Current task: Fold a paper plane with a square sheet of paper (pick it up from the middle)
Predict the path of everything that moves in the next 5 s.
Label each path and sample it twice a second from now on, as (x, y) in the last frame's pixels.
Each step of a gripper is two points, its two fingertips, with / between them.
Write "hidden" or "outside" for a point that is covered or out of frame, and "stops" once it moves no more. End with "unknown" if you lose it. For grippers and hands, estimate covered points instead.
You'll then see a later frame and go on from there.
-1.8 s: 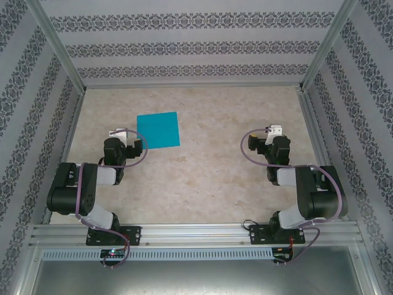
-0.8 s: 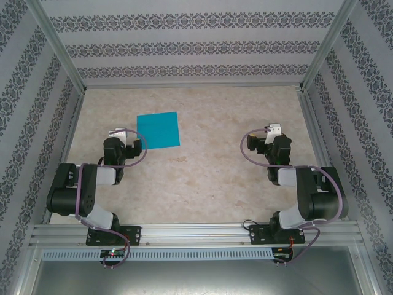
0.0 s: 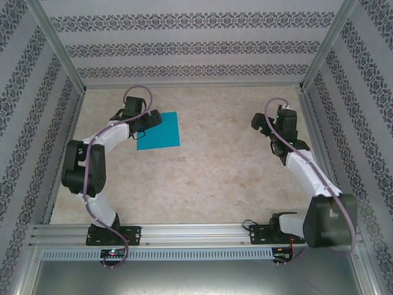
teal square paper sheet: (158, 130) (161, 132) (194, 147) (200, 150) (206, 158) (211, 165) (211, 165) (210, 164) (196, 159) (188, 154) (193, 156)
robot's left gripper: (138, 126)/(157, 119) (159, 139)/(177, 132) (195, 157)/(212, 148) (146, 133)/(159, 117) (145, 143)/(159, 128) (145, 145)/(159, 130) (146, 145)/(160, 130) (148, 147)/(162, 132) (152, 150)/(165, 135) (159, 150)/(171, 136) (171, 151)/(180, 141)
robot's right gripper: (258, 118)/(277, 127) (229, 127)/(247, 134) (223, 131)/(241, 139) (180, 148)/(195, 152) (182, 162)/(197, 164) (194, 164)/(215, 162) (199, 166)/(219, 162) (202, 165)/(218, 163) (189, 158)/(195, 159) (189, 151)/(193, 153) (194, 155)/(203, 158)

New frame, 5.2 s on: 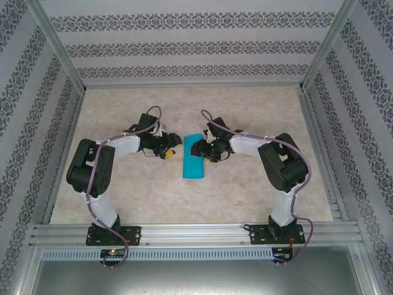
robot's left gripper: (175, 153)/(183, 145) (185, 154)/(187, 152) (189, 156)/(189, 156) (188, 156)/(188, 156) (182, 151)/(188, 148) (170, 145)/(177, 140) (166, 149)/(173, 144) (164, 155)/(171, 151) (173, 154)/(179, 150) (177, 154)/(182, 152) (182, 152)/(184, 150)

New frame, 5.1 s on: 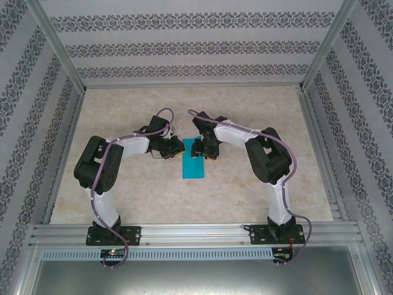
robot's right gripper: (196, 159)/(207, 161) (196, 159)/(207, 161) (195, 157)/(206, 159) (196, 146)/(200, 147) (190, 153)/(190, 153) (191, 157)/(192, 157) (195, 158)/(195, 158) (211, 162)/(211, 162) (192, 152)/(192, 152) (207, 157)/(207, 157) (192, 149)/(193, 149)

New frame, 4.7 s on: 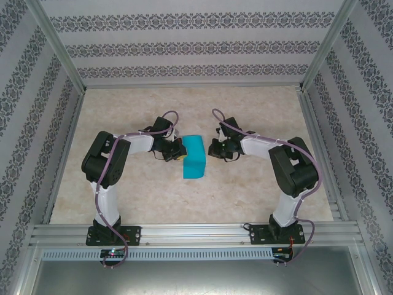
robot's right gripper: (210, 154)/(210, 154) (196, 151)/(196, 151) (214, 141)/(214, 141) (198, 145)/(198, 145) (213, 136)/(213, 136) (199, 140)/(199, 140) (208, 137)/(209, 137) (197, 149)/(197, 149) (196, 160)/(196, 160) (203, 166)/(203, 166) (195, 160)/(195, 160)

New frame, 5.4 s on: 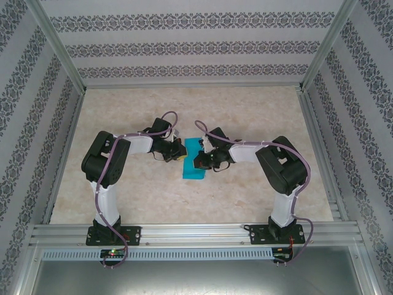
robot's left gripper: (186, 159)/(186, 159) (186, 159)/(186, 159) (186, 159)/(186, 159) (186, 159)/(186, 159) (186, 159)/(186, 159) (179, 162)/(181, 161) (187, 159)/(187, 159) (195, 151)/(195, 151) (200, 154)/(201, 154) stops
robot's right gripper: (195, 167)/(195, 167) (201, 174)/(201, 174) (205, 178)/(205, 178) (197, 170)/(197, 170) (205, 180)/(205, 180) (204, 162)/(204, 162) (195, 158)/(195, 158) (198, 158)/(198, 158) (198, 166)/(198, 166) (198, 167)/(198, 167) (203, 181)/(203, 181)

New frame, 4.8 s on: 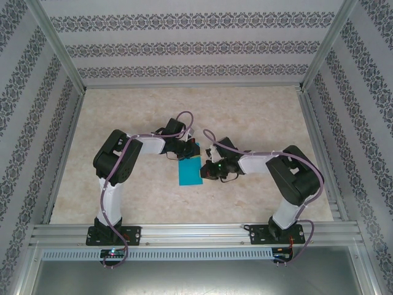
teal square paper sheet: (190, 164) (190, 164) (190, 164) (190, 165) (189, 166) (189, 167) (187, 165) (184, 163) (182, 161) stops
robot's left gripper: (200, 155)/(200, 155) (200, 155)/(200, 155) (200, 154)/(200, 154) (199, 148)/(200, 148) (198, 144)/(199, 144) (182, 127)/(186, 126) (173, 135)/(179, 132) (187, 152)/(188, 152) (187, 152)/(188, 152) (182, 145)/(191, 141) (156, 152)/(170, 142)
robot's right gripper: (200, 177)/(201, 177) (203, 178)/(203, 178) (197, 173)/(197, 173) (199, 173)/(199, 173) (200, 174)/(200, 174) (199, 176)/(199, 176) (188, 168)/(189, 168) (188, 170)/(188, 170) (194, 177)/(194, 177) (191, 166)/(191, 166) (189, 176)/(189, 176)

